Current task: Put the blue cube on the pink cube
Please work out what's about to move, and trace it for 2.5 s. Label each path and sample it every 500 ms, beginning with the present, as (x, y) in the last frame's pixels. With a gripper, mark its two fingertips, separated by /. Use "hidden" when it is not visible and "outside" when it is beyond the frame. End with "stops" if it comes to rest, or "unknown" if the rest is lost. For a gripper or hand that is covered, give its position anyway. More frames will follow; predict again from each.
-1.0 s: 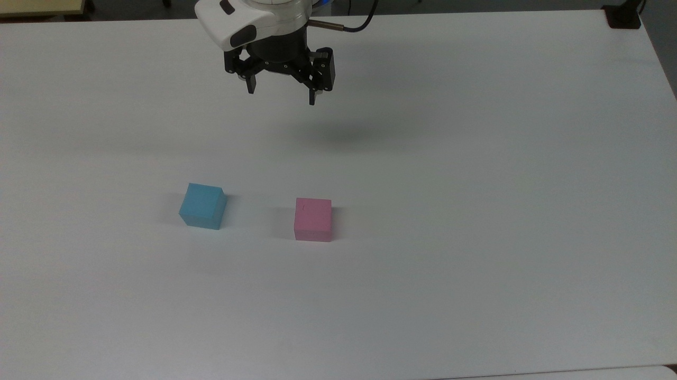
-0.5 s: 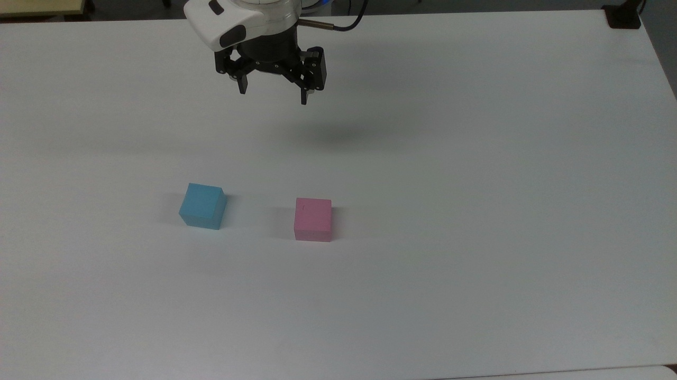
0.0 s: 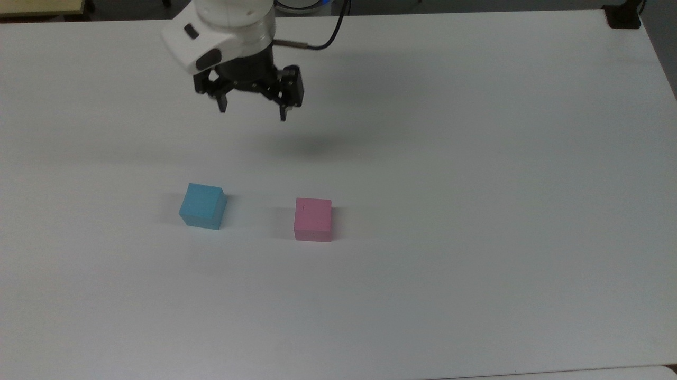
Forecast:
blue cube: (203, 206) (203, 206) (203, 206) (201, 211) (263, 208) (303, 208)
gripper: (226, 110)/(280, 117) (198, 173)/(247, 180) (178, 202)/(225, 210) (188, 213)/(217, 217) (245, 207)/(277, 211) (292, 207)/(327, 211)

